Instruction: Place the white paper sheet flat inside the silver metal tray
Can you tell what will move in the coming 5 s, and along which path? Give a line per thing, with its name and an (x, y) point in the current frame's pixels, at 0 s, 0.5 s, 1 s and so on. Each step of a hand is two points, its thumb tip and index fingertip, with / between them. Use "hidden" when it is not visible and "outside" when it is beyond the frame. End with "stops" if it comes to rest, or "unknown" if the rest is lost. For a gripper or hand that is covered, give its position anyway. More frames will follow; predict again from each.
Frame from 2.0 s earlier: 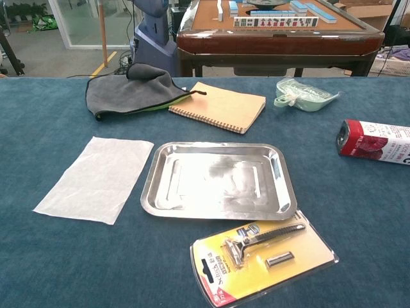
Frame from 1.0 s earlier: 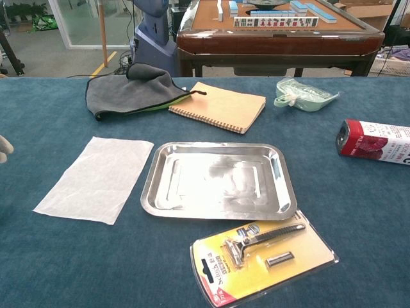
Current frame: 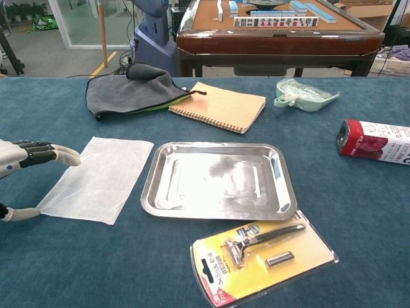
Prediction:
white paper sheet: (98, 180) (98, 180) (100, 179) (106, 176) (114, 171) (119, 166) (126, 155) (138, 127) (168, 96) (201, 138) (203, 175)
five-fingered robot hand: (39, 211)/(79, 163) (33, 214)/(73, 167) (38, 212)/(76, 167) (48, 207)/(79, 168) (58, 197)/(67, 181) (63, 187)/(62, 182) (66, 153)/(65, 150) (102, 95)/(101, 93) (128, 60)/(128, 58) (160, 101)/(162, 98) (150, 137)/(154, 135)

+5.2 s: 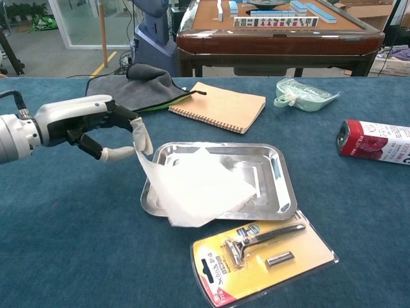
white paper sheet: (195, 188) (191, 191) (191, 191) (191, 191) (191, 191) (191, 191) (197, 190) (209, 189) (216, 188) stops
five-fingered robot hand: (134, 150)/(140, 150) (130, 153)/(140, 151) (126, 144)/(140, 141) (131, 147)/(153, 151) (155, 158)/(174, 159) (183, 169)/(197, 164) (192, 173)/(202, 166) (208, 175)/(216, 167) (221, 173)/(228, 164) (210, 167)/(219, 157) (174, 175)/(187, 166)

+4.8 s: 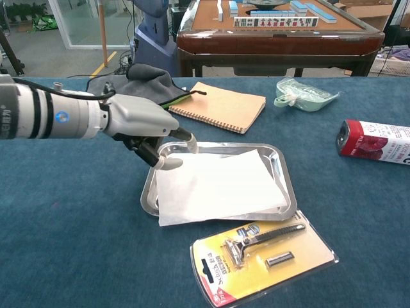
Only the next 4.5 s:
white paper sheet: (217, 188) (217, 188) (213, 184) (215, 180) stops
five-fingered robot hand: (182, 162)/(195, 153) (163, 194)/(176, 186) (158, 194)/(170, 185) (159, 189)/(174, 178) (158, 174)/(176, 159) (156, 144)/(178, 123) (60, 123)/(81, 88) outside outside outside

